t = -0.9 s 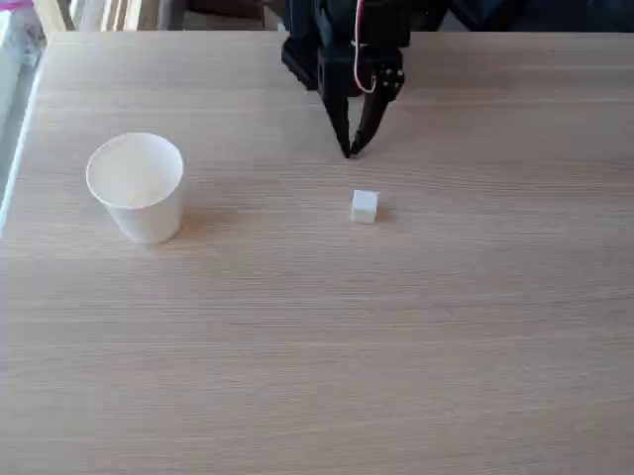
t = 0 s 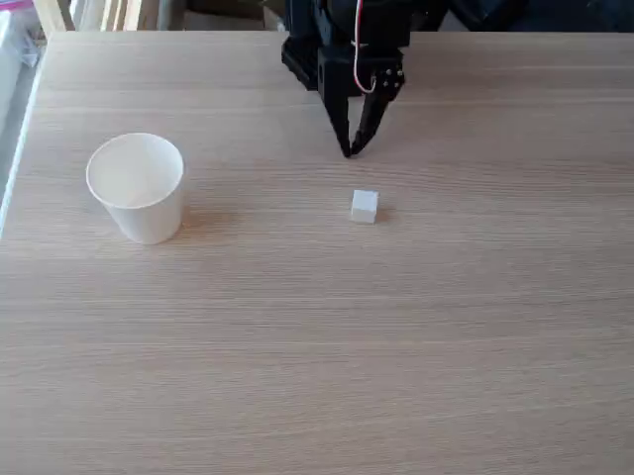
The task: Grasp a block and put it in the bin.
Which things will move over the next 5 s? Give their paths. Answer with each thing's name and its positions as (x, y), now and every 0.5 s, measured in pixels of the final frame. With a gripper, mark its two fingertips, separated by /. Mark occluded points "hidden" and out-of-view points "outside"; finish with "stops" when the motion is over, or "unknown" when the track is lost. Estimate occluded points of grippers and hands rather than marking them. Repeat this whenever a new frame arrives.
gripper: (349, 154)/(349, 154) (349, 154)/(349, 154) (349, 154)/(349, 154) (349, 155)/(351, 155) (347, 170)/(373, 167) (348, 177)/(381, 173) (358, 189)/(393, 186) (352, 196)/(388, 194) (355, 205)/(390, 204) (356, 215)/(390, 213) (356, 215)/(384, 214)

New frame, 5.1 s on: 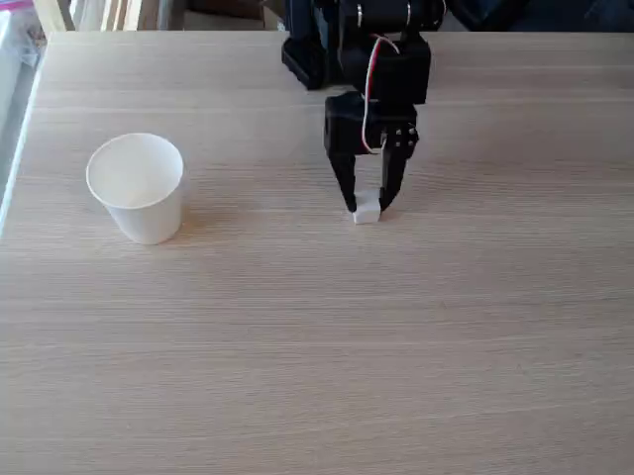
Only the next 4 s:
small white cube: (367, 207) (354, 215) (246, 187) hidden hidden hidden hidden hidden hidden
gripper: (355, 214)/(379, 213) (344, 218)/(361, 217) (239, 190)/(260, 195) (117, 122)/(135, 134) (119, 127)/(157, 151) (177, 156)/(178, 156) (344, 168)/(344, 168) (344, 158)/(344, 158) (344, 155)/(348, 155)

